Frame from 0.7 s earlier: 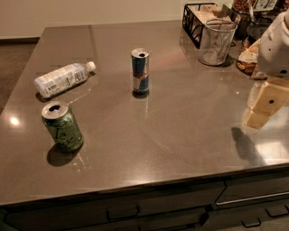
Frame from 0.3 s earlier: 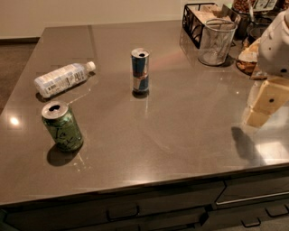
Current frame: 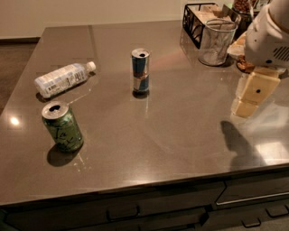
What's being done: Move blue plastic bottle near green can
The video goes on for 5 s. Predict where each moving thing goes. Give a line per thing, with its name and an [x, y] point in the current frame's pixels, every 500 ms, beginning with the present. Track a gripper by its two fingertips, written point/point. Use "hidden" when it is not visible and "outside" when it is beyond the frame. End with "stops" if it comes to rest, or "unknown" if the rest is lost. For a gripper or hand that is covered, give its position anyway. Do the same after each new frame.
robot gripper: [237, 121]/[240, 93] [215, 104]/[216, 78] [189, 86]/[189, 62] [161, 72]/[161, 49] [132, 65]/[131, 43] [109, 69]/[106, 47] [91, 77]/[86, 54] [82, 86]/[75, 64] [73, 96]/[64, 74] [74, 96]/[64, 75] [75, 94]/[67, 78]

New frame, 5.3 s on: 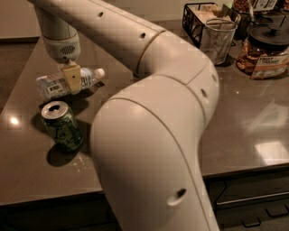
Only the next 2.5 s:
clear plastic bottle with pale blue label: [69, 83] [73, 96] [78, 108] [77, 110] [76, 113] [75, 115]
green soda can: [63, 127] [63, 127] [63, 128] [64, 132] stops
robot gripper: [76, 92]/[69, 79] [81, 107]/[73, 92] [86, 120]/[77, 105] [85, 123]/[76, 107] [86, 126]/[75, 106] [88, 129]/[75, 103]

